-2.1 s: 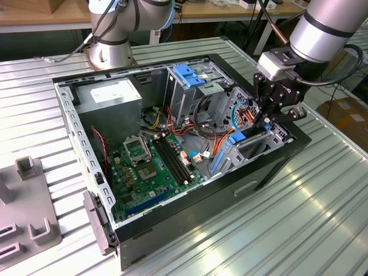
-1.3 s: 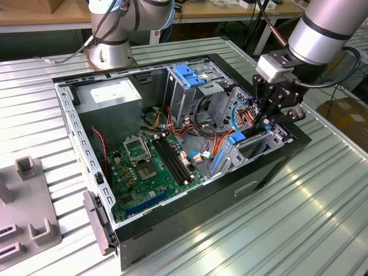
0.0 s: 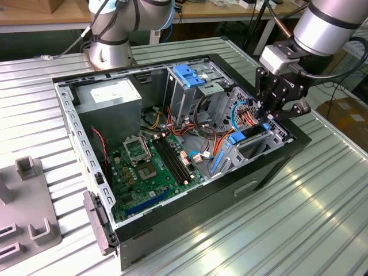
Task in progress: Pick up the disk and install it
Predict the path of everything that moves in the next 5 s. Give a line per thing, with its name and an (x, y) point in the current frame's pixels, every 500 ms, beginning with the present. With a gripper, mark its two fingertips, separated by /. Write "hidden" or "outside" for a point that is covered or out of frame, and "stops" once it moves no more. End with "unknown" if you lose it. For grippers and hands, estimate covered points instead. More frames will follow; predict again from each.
gripper: (260, 117)/(264, 122) (261, 118)/(263, 120) (262, 118)/(262, 118) (263, 118)/(263, 118) (263, 117)/(263, 117) (265, 111)/(266, 112) (264, 108)/(265, 108) (260, 104)/(260, 104) (253, 96)/(253, 96) (251, 95)/(251, 95) (250, 95)/(255, 99)

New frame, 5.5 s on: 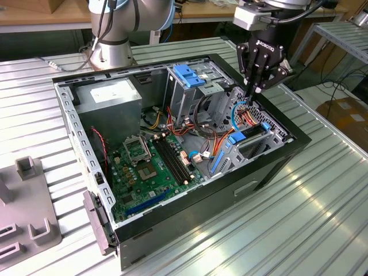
gripper: (248, 96)/(253, 99) (250, 101)/(251, 102) (251, 102)/(251, 103) (250, 104)/(255, 107) (252, 106)/(254, 107) (253, 110)/(255, 111) (254, 111)/(256, 112) (253, 113)/(255, 115) (253, 116)/(255, 117) (254, 117)/(256, 119) (253, 119)/(255, 120)

